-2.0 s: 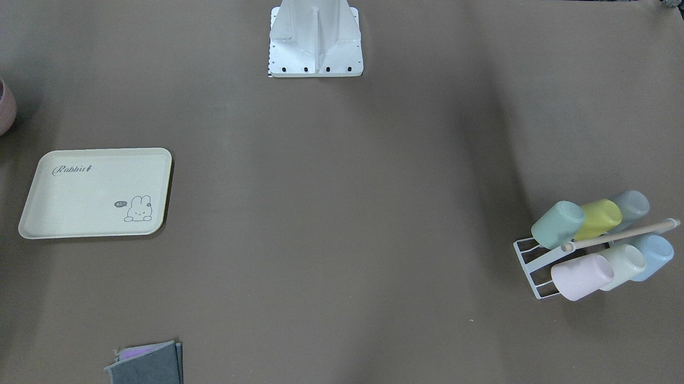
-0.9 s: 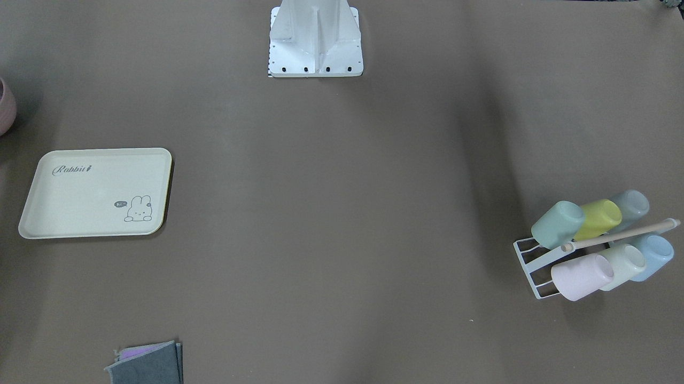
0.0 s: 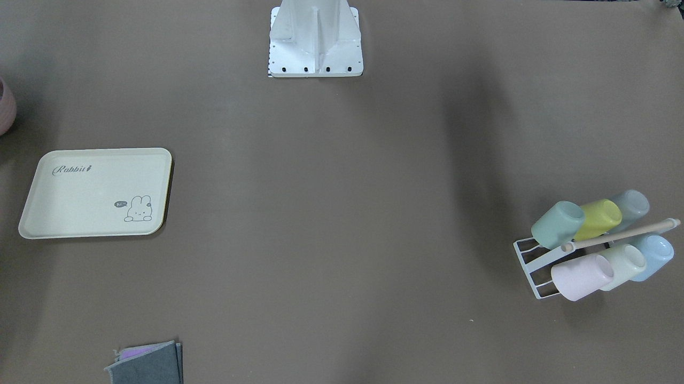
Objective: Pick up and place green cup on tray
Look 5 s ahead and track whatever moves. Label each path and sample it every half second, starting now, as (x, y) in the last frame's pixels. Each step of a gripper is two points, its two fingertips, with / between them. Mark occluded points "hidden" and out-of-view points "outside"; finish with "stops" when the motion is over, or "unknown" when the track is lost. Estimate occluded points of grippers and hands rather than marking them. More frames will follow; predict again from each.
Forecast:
white rabbit tray: (96, 193) (96, 193) (96, 193) (96, 193) (96, 193) (96, 193) (94, 193) (103, 191) (113, 190) (123, 188) (184, 199)
robot's left gripper: outside outside outside outside/(679, 162) outside outside outside/(667, 166) (674, 185)/(636, 173) (615, 196)/(603, 178) (572, 208)/(585, 187) (553, 207)/(574, 187)
robot's right gripper: outside outside outside (23, 189)/outside (35, 194)/outside (43, 201)/(11, 199) (44, 202)/(28, 202) (40, 200)/(36, 200) (40, 197)/(38, 197) (52, 193)/(51, 194) (96, 206)/(94, 207)

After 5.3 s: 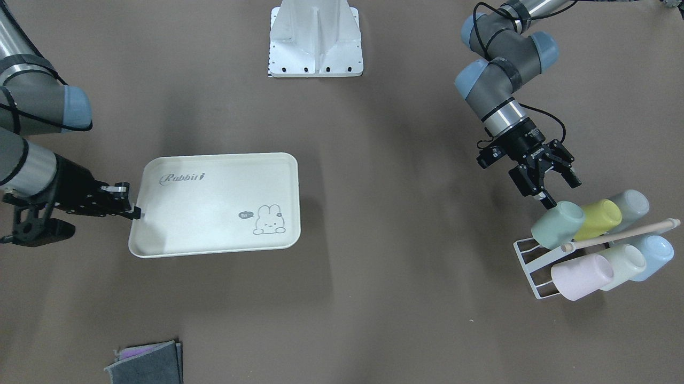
white rabbit tray: (216, 205) (254, 192) (293, 178) (328, 166) (329, 162) (325, 168) (323, 172) (321, 174) stops
robot's left gripper: (553, 206)/(576, 187) (548, 210)/(574, 192) (542, 217)/(570, 199) (543, 223)/(571, 206) (547, 225)/(575, 209) (550, 229)/(577, 212) (554, 232)/(581, 215) (552, 236)/(578, 219) (551, 237)/(577, 220) (556, 238)/(576, 225) (557, 237)/(577, 225)
robot's right gripper: (142, 214)/(141, 215) (202, 216)/(201, 216) (238, 198)/(236, 198) (266, 180)/(264, 181) (271, 175)/(269, 176) (264, 179)/(262, 179) (260, 182)/(259, 182) (258, 183)/(257, 183) (262, 182)/(255, 183) (251, 185)/(223, 190) (171, 209)/(135, 211)

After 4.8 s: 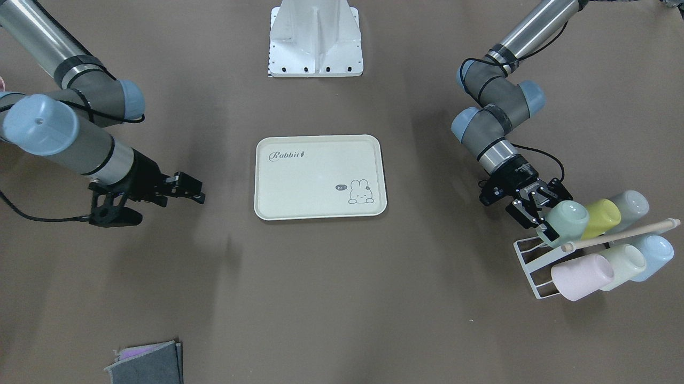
green cup: (563, 223) (568, 218) (573, 213) (577, 208) (571, 198) (565, 189) (535, 189) (504, 189) (454, 175) (395, 155) (363, 153)
robot's left gripper: (557, 238)/(576, 225) (559, 236)/(579, 224) (564, 229)/(586, 218) (568, 219)/(592, 210) (574, 204)/(600, 197) (553, 197)/(573, 198) (518, 202)/(529, 208) (498, 196)/(492, 201) (458, 180)/(441, 178) (397, 165)/(376, 155) (375, 165)/(354, 150)
robot's right gripper: (206, 199)/(172, 203) (96, 211)/(51, 211) outside outside outside outside outside outside outside stops

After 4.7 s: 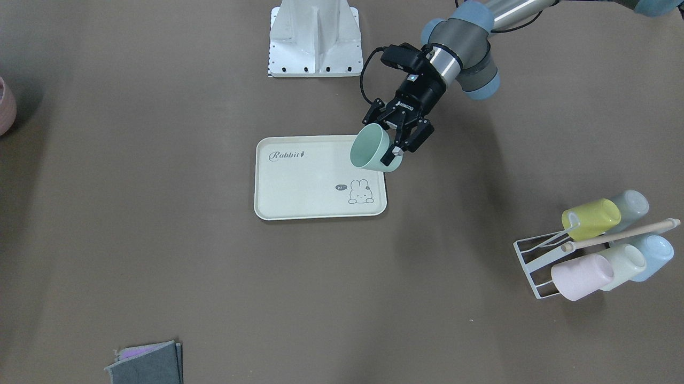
green cup: (375, 148) (357, 155) (339, 162) (329, 166) (321, 170) (314, 173) (332, 171) (342, 170) stops
robot's left gripper: (384, 163)/(363, 150) (371, 168)/(350, 152) (349, 177)/(329, 161) (324, 174)/(308, 156) (316, 180)/(302, 161) (318, 185)/(304, 166) (343, 187)/(322, 161) (357, 183)/(337, 157) (356, 180)/(335, 154) (355, 163)/(334, 135) (384, 173)/(358, 144)

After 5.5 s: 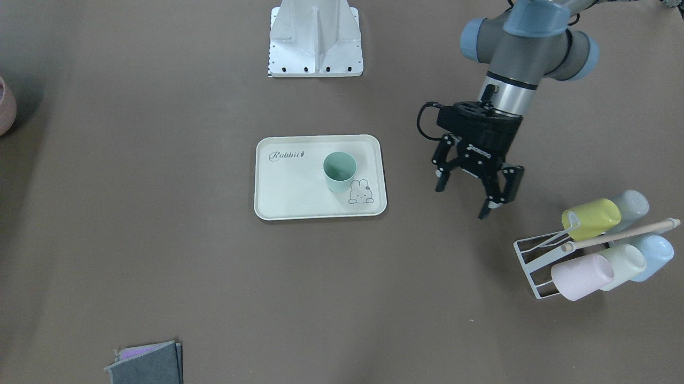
robot's left gripper: (485, 217)/(447, 192) (664, 230)/(602, 205) outside outside outside outside outside stops

